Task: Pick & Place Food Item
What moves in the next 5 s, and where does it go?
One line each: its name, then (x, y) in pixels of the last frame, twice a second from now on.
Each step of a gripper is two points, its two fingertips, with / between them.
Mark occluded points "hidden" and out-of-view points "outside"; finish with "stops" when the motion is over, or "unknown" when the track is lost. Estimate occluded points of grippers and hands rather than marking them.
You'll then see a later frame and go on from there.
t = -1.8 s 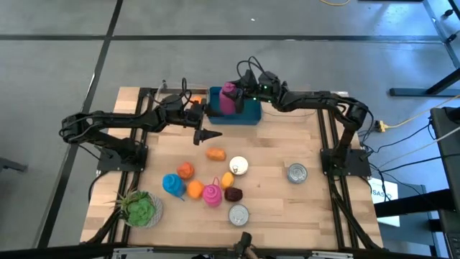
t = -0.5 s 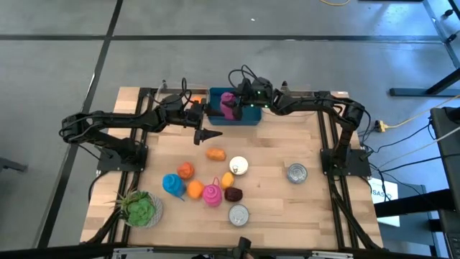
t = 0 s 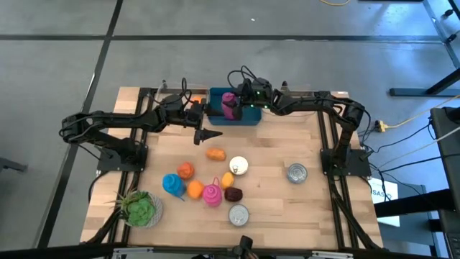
robot's left gripper: (224, 114)/(222, 131) (224, 114)/(222, 131) (224, 114)/(222, 131) (224, 114)/(222, 131) (216, 108)/(217, 124) (203, 113)/(204, 129) (205, 124)/(206, 140) (210, 128)/(211, 143) (210, 129)/(212, 147) (216, 137)/(217, 154) (219, 143)/(220, 160)
robot's right gripper: (223, 102)/(227, 93) (223, 103)/(227, 94) (223, 104)/(227, 94) (223, 101)/(227, 89) (240, 89)/(245, 75) (264, 115)/(269, 101) (265, 140)/(267, 127) (255, 148)/(257, 135) (249, 151)/(251, 138) (247, 146)/(249, 132) (248, 142)/(250, 127)

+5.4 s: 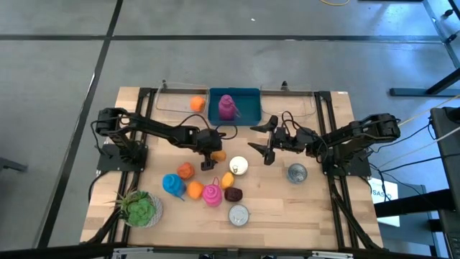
orange sweet potato: (216, 155) (216, 153) (218, 145) (219, 138) (216, 128) (212, 118) (208, 100) (206, 95) (211, 99) (208, 98) (204, 97)
robot's left gripper: (216, 144)/(217, 160) (214, 143)/(215, 156) (217, 145)/(217, 152) (216, 133)/(217, 141) (210, 122)/(213, 130) (210, 116)/(213, 123) (207, 98)/(211, 104) (207, 96)/(211, 100) (211, 101)/(215, 104) (214, 101)/(219, 105) (213, 103)/(219, 109)

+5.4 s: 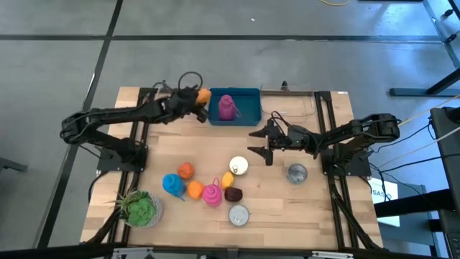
orange sweet potato: (202, 96) (195, 90) (183, 90) (185, 91) (184, 94) (182, 98) (181, 101) (181, 104) stops
robot's left gripper: (198, 97)/(204, 102) (191, 88)/(196, 93) (176, 91)/(182, 95) (178, 90)/(185, 94) (178, 96)/(183, 101) (176, 101)/(182, 105) (177, 103)/(183, 107) (176, 103)/(184, 108) (177, 101)/(186, 107) (184, 90)/(193, 95) (194, 92)/(200, 100)

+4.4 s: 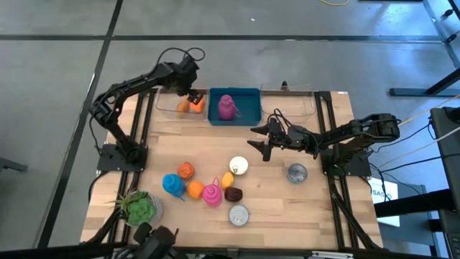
robot's left gripper: (184, 91)/(193, 97) (191, 90)/(197, 98) (202, 118)/(205, 127) (188, 149)/(184, 159) (171, 166)/(164, 175) (166, 173)/(158, 183) (177, 173)/(171, 184) (174, 180)/(166, 190) (175, 173)/(169, 184) (179, 160)/(175, 173) (178, 166)/(172, 178)
robot's right gripper: (247, 141)/(250, 130) (247, 141)/(250, 129) (247, 141)/(250, 130) (247, 141)/(250, 130) (247, 143)/(249, 132) (245, 143)/(247, 132) (229, 147)/(233, 134) stops

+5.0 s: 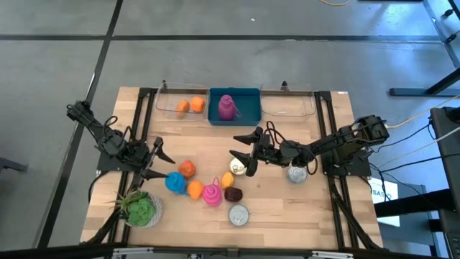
robot's left gripper: (178, 166)/(172, 178) (179, 163)/(170, 183) (179, 165)/(170, 185) (180, 169)/(171, 188) (180, 169)/(171, 188) (180, 168)/(171, 188) stops

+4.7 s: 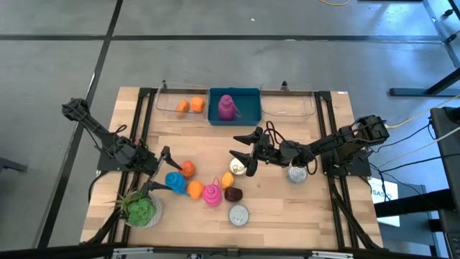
blue bottle: (175, 183) (175, 183) (175, 183) (175, 183) (175, 182) (175, 181) (175, 179) (178, 163) (192, 153) (208, 145) (216, 146)
robot's left gripper: (183, 170)/(174, 189) (182, 172)/(175, 187) (181, 174)/(176, 185) (180, 176)/(177, 183) (179, 178)/(178, 180) (178, 178)/(178, 180) (177, 171)/(176, 173) (181, 157)/(180, 158) (199, 146)/(199, 148) (215, 132)/(215, 134) (226, 130)/(226, 131)
robot's right gripper: (230, 151)/(233, 138) (230, 151)/(233, 138) (230, 151)/(233, 138) (230, 151)/(233, 138) (230, 151)/(233, 138) (230, 151)/(233, 138) (230, 151)/(233, 138) (230, 150)/(233, 137) (229, 152)/(232, 138) (228, 156)/(232, 136) (225, 149)/(228, 129)

